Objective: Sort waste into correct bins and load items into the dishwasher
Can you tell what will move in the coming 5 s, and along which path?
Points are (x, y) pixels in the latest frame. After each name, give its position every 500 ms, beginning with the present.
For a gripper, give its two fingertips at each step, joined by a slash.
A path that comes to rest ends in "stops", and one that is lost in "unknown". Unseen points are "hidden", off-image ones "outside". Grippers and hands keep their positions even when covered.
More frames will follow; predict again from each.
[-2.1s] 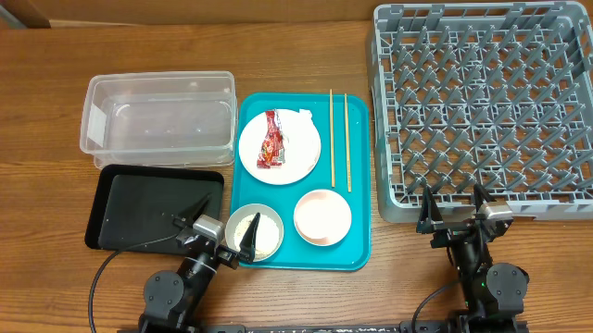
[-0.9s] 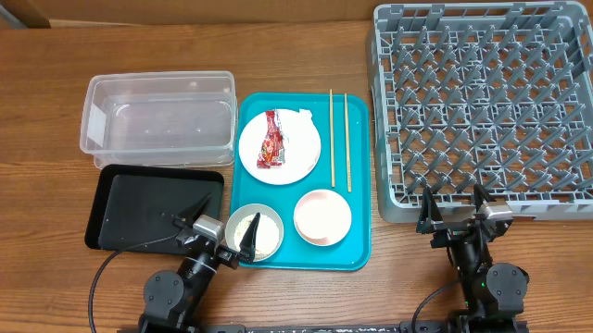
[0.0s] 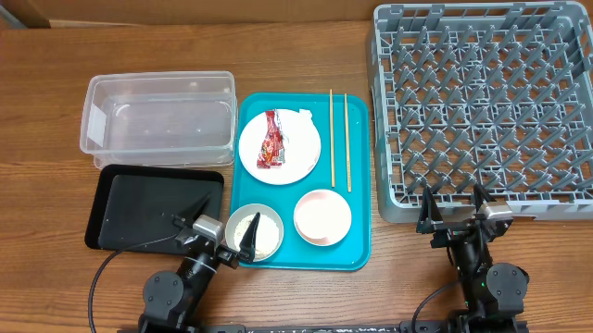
white cup: (322, 216) (322, 216) (322, 216) (322, 216) (322, 216) hidden (334, 166) (343, 164) (384, 156) (421, 168) (417, 180)
robot's left gripper: (212, 194)/(257, 214) (227, 193)/(268, 222) (234, 176)/(276, 195) (297, 182)/(331, 189) (325, 225)/(345, 234) (336, 202)/(336, 202) (323, 153)/(323, 153) (325, 161)/(325, 161) (326, 158)/(326, 169) (295, 156)/(323, 164) (306, 168)/(340, 182)
robot's right gripper: (427, 188)/(475, 184) (427, 188)/(475, 184) (406, 203)/(447, 191) (426, 190)/(472, 185) (418, 186)/(462, 180) (417, 187)/(460, 182) (396, 184)/(428, 174) (348, 189)/(363, 165) (365, 177)/(380, 167) (433, 180)/(458, 189) (412, 176)/(453, 190)

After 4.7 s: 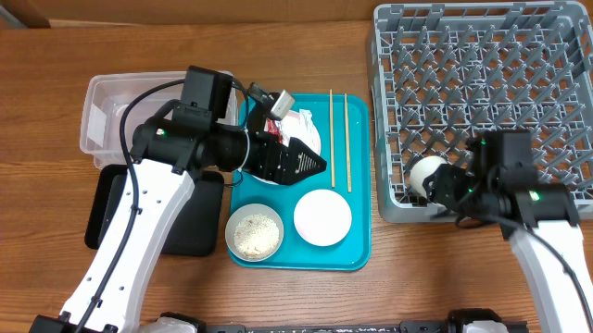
white cup: (429, 177) (410, 181) stops
red wrapper: (271, 141) hidden (271, 141) (271, 141) (271, 141) (271, 141) hidden hidden hidden (183, 126) (183, 126)
white napkin: (298, 141) (298, 141) (298, 141) (298, 141) (298, 141) (298, 141) (298, 141) (298, 141) (298, 141) (298, 141) (283, 145)
robot's left gripper: (296, 158)/(325, 166) (304, 177)/(343, 194) (317, 200)/(346, 218) (337, 237)/(338, 238) (333, 220)/(350, 235) (267, 160)/(300, 165) (264, 153)/(288, 153) (264, 135)/(264, 135) (197, 109)/(227, 101) (274, 134)/(303, 138) (290, 164)/(290, 164)
robot's right gripper: (427, 185)/(451, 194) (416, 160)/(458, 174) (413, 158)/(453, 168) (410, 161)/(449, 172) (410, 162)/(449, 172) (409, 162)/(449, 172) (409, 164)/(449, 175) stops

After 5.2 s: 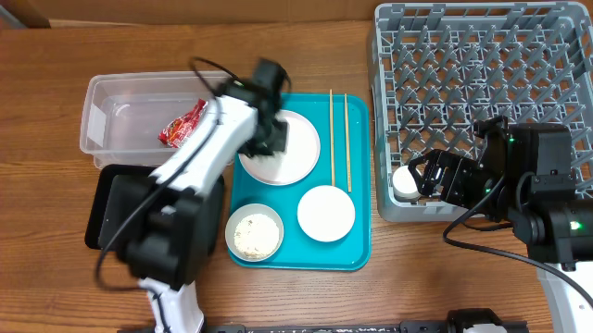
white napkin: (273, 148) (209, 117) (207, 120) (205, 123) stops
grey bowl: (254, 232) (254, 232) (255, 234) (255, 235) (250, 232) (219, 210) (201, 193) (201, 187) (201, 185) (189, 182) (194, 180)
white rice: (256, 235) (256, 235) (256, 237) (257, 238) (250, 236) (214, 216) (188, 210) (183, 220) stops
robot's left gripper: (265, 146)/(265, 146) (170, 121)/(204, 114) (249, 169)/(278, 172) (277, 237)/(299, 240) (276, 244)/(277, 244) (240, 192)/(241, 192) (201, 180)/(201, 179) (202, 181)/(202, 181) (200, 179)/(200, 179) (188, 178)/(188, 178) (192, 174)/(192, 174)

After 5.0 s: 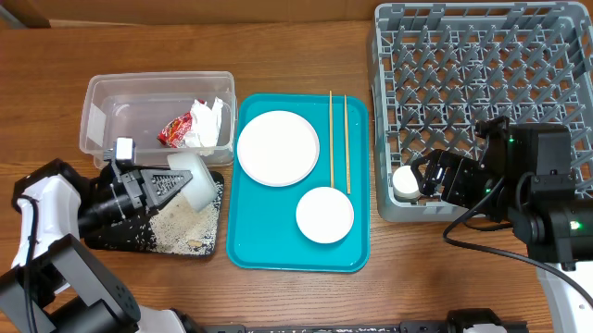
grey bowl: (194, 180) (218, 191) (254, 208) (263, 217) stops
pink bowl: (324, 215) (324, 215) (324, 215) (327, 214) (336, 213) stops
robot's left gripper: (192, 174)/(192, 174) (229, 191)/(229, 191) (276, 213)/(277, 213) (269, 219)/(298, 224) (284, 218)/(328, 224) (283, 159)/(328, 171) (193, 141)/(246, 151) (176, 189)/(229, 200) (181, 195)/(230, 201) stops
robot's right gripper: (413, 167)/(457, 180) (413, 167)/(457, 179) (413, 167)/(457, 180) (413, 167)/(457, 180) (413, 167)/(457, 179) (413, 167)/(457, 179) (413, 167)/(457, 180) (413, 167)/(457, 179) (413, 167)/(457, 180) (413, 167)/(457, 179) (397, 158)/(433, 166)

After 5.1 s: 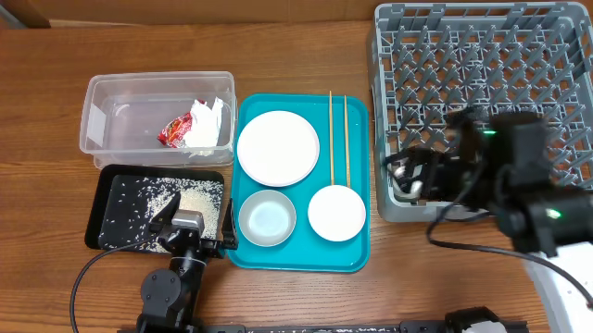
pink bowl: (336, 213) (336, 213) (332, 212) (333, 207) (342, 177) (473, 80) (520, 97) (495, 107) (490, 107) (493, 103) (480, 111)
robot's right gripper: (377, 169)/(411, 172) (347, 220)/(377, 223) (352, 216)/(364, 217) (361, 219)/(361, 219) (378, 178)/(379, 178) (504, 110)/(504, 111) (535, 119)/(535, 120) (505, 121)/(505, 122) (494, 121)/(494, 121) (508, 113)/(508, 113) (502, 130)/(502, 130)

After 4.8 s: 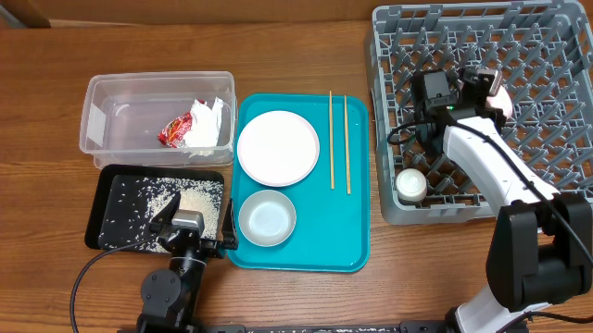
grey bowl: (267, 217) (267, 217) (268, 217) (272, 216) (297, 191) (410, 88) (535, 91) (543, 99) (516, 104) (495, 113) (479, 121)
pink bowl: (490, 106) (466, 117) (451, 124) (451, 124) (451, 124) (451, 124) (451, 124) (451, 124) (451, 124) hidden hidden
robot's right gripper: (504, 125)/(504, 125) (459, 139)/(471, 139) (341, 142)/(364, 140) (285, 213)/(308, 209) (310, 213)/(310, 213) (456, 104)/(456, 104) (569, 116)/(569, 116) (547, 121)/(547, 121) (522, 120)/(526, 120) (476, 120)/(496, 121) (349, 123)/(373, 124)

